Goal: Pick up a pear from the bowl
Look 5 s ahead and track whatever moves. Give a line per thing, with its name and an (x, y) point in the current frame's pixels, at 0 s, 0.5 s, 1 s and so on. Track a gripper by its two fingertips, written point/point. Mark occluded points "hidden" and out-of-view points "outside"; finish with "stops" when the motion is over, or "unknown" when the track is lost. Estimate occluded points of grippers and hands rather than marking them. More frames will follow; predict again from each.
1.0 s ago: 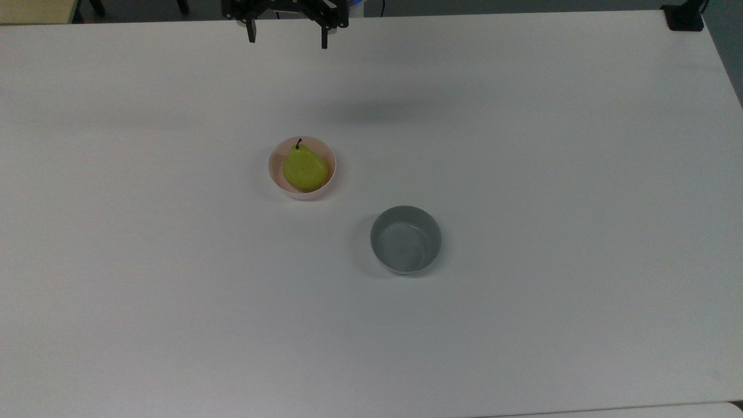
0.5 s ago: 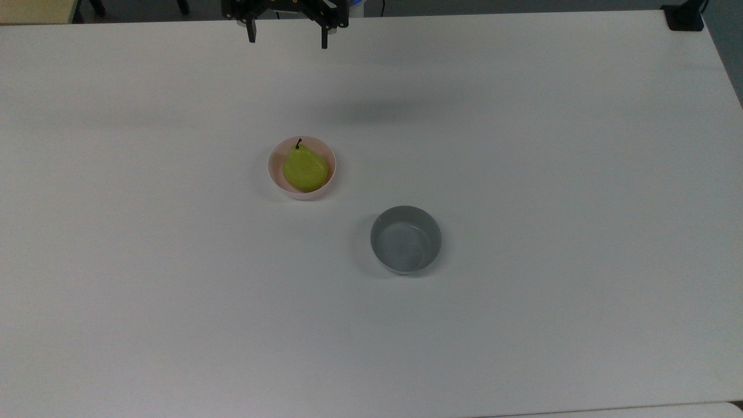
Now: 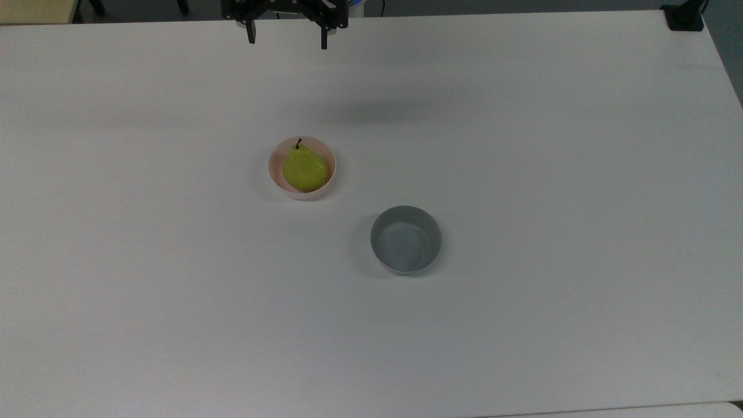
green pear: (305, 168) (305, 168) (305, 168) (305, 168) (305, 168) (305, 168) (305, 168) (304, 168) (303, 158) (294, 130) (220, 109)
gripper: (254, 30)/(320, 31) (250, 58)/(314, 53) (258, 103)/(316, 94) (271, 143)/(324, 133) (278, 155)/(328, 145) (286, 165)/(331, 154) (287, 165)/(330, 155) (288, 165)/(328, 156) (287, 161)/(328, 152) (279, 118)/(325, 109) (204, 108)/(254, 104)

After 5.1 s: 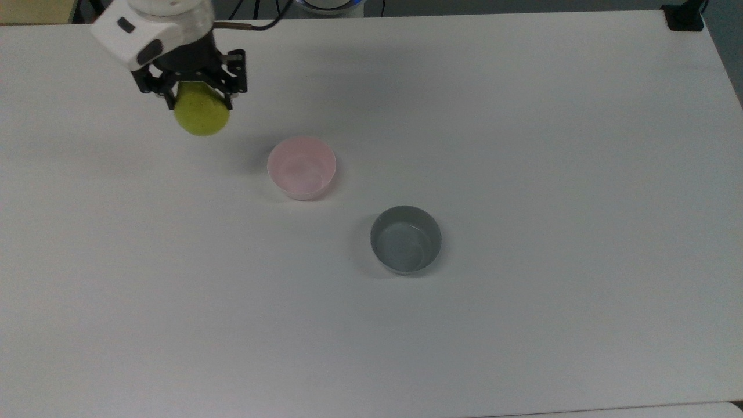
green pear: (201, 107) (150, 117) (163, 160) (171, 179) (173, 186) stops
gripper: (181, 106)/(232, 102) (127, 119)/(179, 116) (145, 166)/(192, 162) (156, 189)/(199, 184) (156, 190)/(200, 186) (150, 189)/(203, 184) (135, 157)/(195, 156) (236, 100)/(299, 99) (271, 48)/(336, 45) (268, 31)/(334, 28) (261, 31)/(327, 28)

